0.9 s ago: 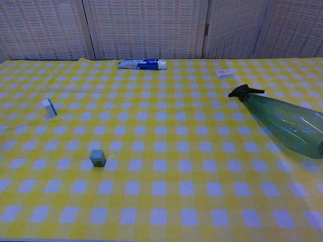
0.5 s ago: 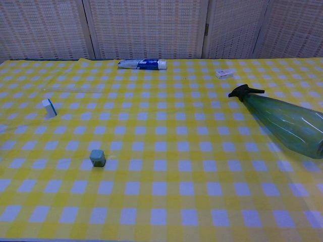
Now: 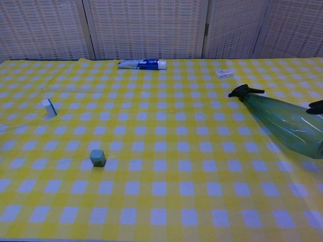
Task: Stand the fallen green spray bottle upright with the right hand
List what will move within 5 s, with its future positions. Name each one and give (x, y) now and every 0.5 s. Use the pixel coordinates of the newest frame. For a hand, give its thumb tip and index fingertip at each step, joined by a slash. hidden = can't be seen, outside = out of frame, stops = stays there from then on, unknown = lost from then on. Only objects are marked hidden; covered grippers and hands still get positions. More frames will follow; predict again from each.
green spray bottle: (286, 123) (286, 123) (294, 109) (298, 94) (300, 88) (298, 91) (298, 91) (298, 92) (296, 85) (285, 75) (280, 104)
right robot hand: (322, 151)/(307, 111) (321, 190)/(274, 133) (322, 156)/(306, 115) outside outside outside outside (313, 92)/(322, 67) (315, 89)/(321, 66) (312, 81)/(305, 58) (309, 112)/(293, 86)

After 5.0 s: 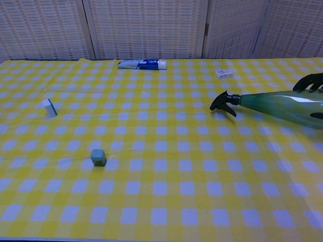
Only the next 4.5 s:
green spray bottle: (280, 107) (282, 107) (283, 107) (283, 107) (279, 93) (266, 76) (262, 79) (270, 85) (273, 86) (274, 86)
right robot hand: (310, 115)/(293, 90) (314, 111)/(294, 75) (291, 112)/(272, 78) (264, 115)/(252, 93) (253, 95)/(249, 79) (248, 57)/(253, 39) (256, 53)/(265, 33) (269, 70)/(270, 46) (282, 73)/(286, 50) (308, 68)/(313, 44)

